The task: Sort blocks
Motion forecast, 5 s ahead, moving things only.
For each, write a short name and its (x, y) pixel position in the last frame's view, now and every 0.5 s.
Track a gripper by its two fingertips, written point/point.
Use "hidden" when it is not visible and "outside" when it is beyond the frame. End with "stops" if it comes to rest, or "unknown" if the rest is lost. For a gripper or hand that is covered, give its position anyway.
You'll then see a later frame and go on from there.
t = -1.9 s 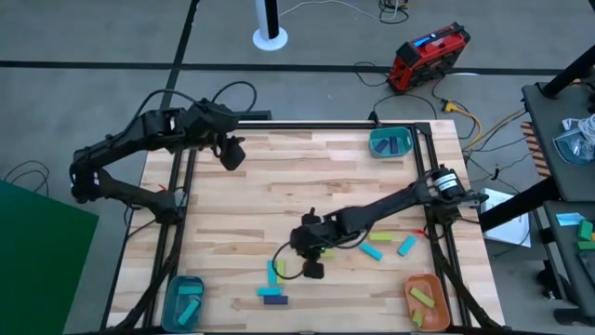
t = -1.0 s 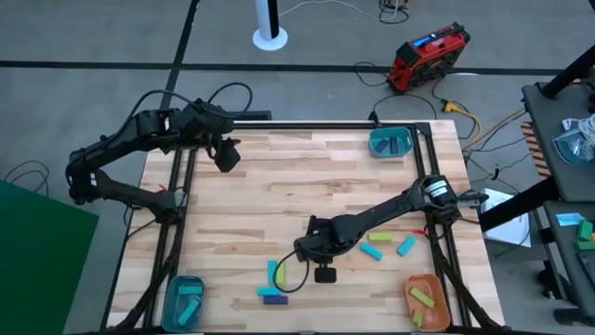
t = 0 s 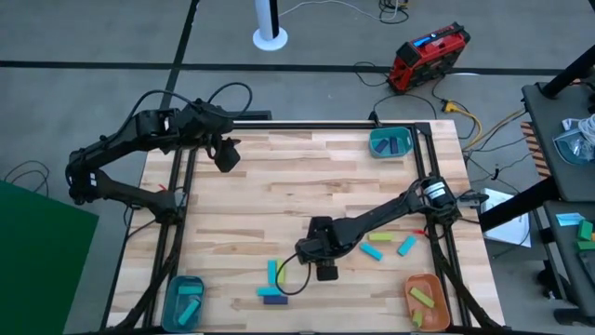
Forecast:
right gripper: (318, 245)/(320, 261) (322, 248)/(323, 262) (322, 249)/(323, 262) (323, 251)/(324, 260) (330, 250)/(331, 259) (365, 252)/(367, 260) (412, 278)/(413, 286) (424, 279)/(423, 288) (423, 281)/(421, 292) (421, 282)/(420, 295) (404, 236)/(397, 260)

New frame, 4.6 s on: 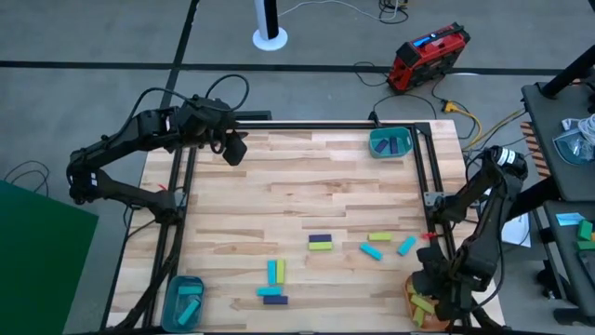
left gripper: (228, 155)/(247, 134) (226, 163)/(246, 144) (224, 171)/(245, 153) (230, 201)/(249, 183) (238, 236)/(256, 218) (257, 263)/(274, 255) (258, 270)/(276, 264) stops
right gripper: (421, 282)/(419, 296) (399, 225)/(392, 252) (377, 168)/(364, 207) (371, 151)/(356, 194) (369, 144)/(353, 188) stops

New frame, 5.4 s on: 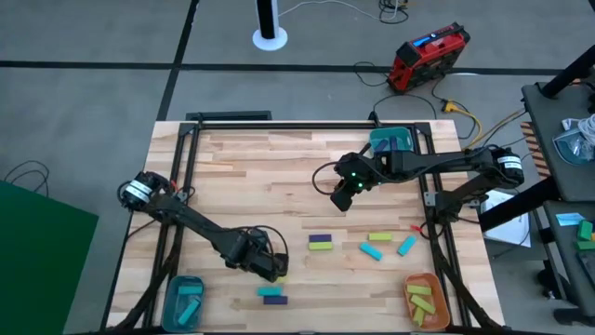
turquoise block: hidden hidden hidden (248, 268) hidden hidden hidden hidden (189, 297) stops
left gripper: (254, 269)/(271, 267) (255, 270)/(269, 270) (257, 269)/(268, 270) (250, 267)/(259, 268) (207, 282)/(215, 285) (182, 294)/(185, 302) (184, 293)/(186, 302) (187, 288)/(189, 303) (196, 276)/(204, 286) (217, 244)/(233, 232) (221, 224)/(238, 210)

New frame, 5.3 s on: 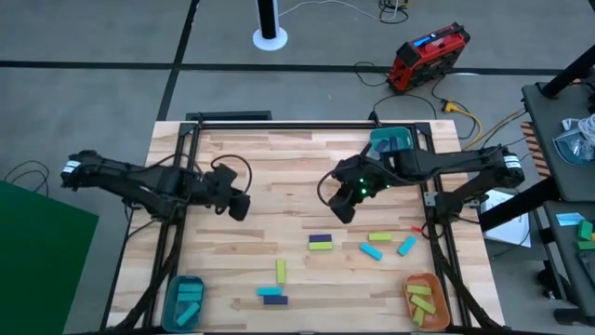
left gripper: (223, 212)/(241, 197) (223, 208)/(243, 193) (223, 205)/(245, 189) (224, 206)/(246, 190) (224, 206)/(246, 190) (224, 206)/(246, 189) (224, 206)/(246, 189) (224, 206)/(246, 189) (225, 206)/(246, 188) (225, 206)/(246, 188) (227, 200)/(246, 183)
right gripper: (369, 145)/(352, 191) (344, 171)/(337, 212) (320, 196)/(323, 233) (315, 207)/(319, 235) (317, 221)/(320, 239) (319, 226)/(321, 240) (320, 232)/(321, 241) (334, 204)/(337, 211) (351, 169)/(356, 175) (367, 134)/(375, 138) (371, 140)/(380, 141)

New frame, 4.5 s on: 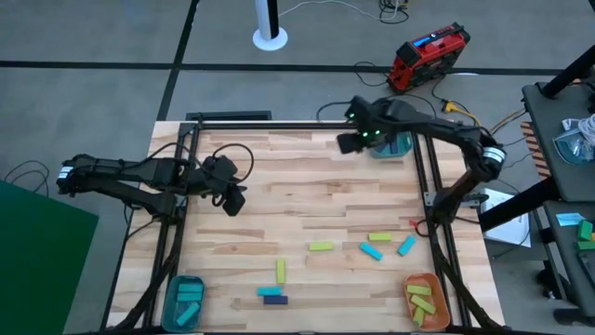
left gripper: (225, 206)/(246, 188) (227, 200)/(246, 183) (228, 196)/(246, 179) (228, 198)/(248, 180) (229, 200)/(248, 186) (238, 215)/(255, 207) (254, 241)/(271, 237) (263, 259)/(281, 255) (269, 269)/(287, 268) (274, 271)/(288, 272) (277, 266)/(285, 268)
right gripper: (367, 134)/(375, 138) (371, 140)/(380, 141) (373, 144)/(385, 144) (364, 138)/(380, 144) (362, 141)/(370, 160) (373, 146)/(364, 182) (385, 137)/(371, 179) (389, 135)/(374, 178) stops

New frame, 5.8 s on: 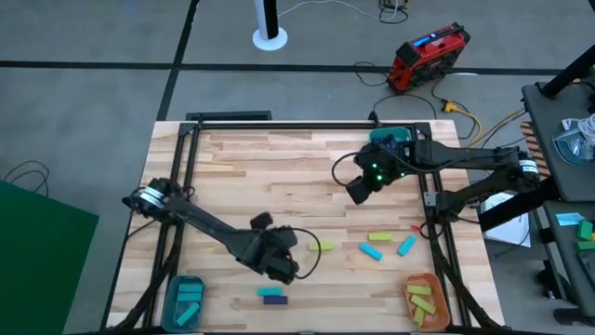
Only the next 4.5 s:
left gripper: (278, 253)/(284, 260) (294, 208)/(298, 216) (303, 188)/(305, 197) (305, 186)/(308, 197) (303, 183)/(306, 199) (296, 182)/(299, 199) (277, 181)/(280, 200) (259, 173)/(262, 192) (253, 172)/(256, 191) (248, 171)/(250, 190)
right gripper: (390, 135)/(372, 177) (355, 148)/(347, 183) (327, 167)/(326, 192) (314, 182)/(316, 195) (327, 186)/(330, 195) (353, 197)/(357, 206) (390, 245)/(392, 253) (417, 281)/(419, 290) (413, 278)/(416, 290) (410, 274)/(414, 290)

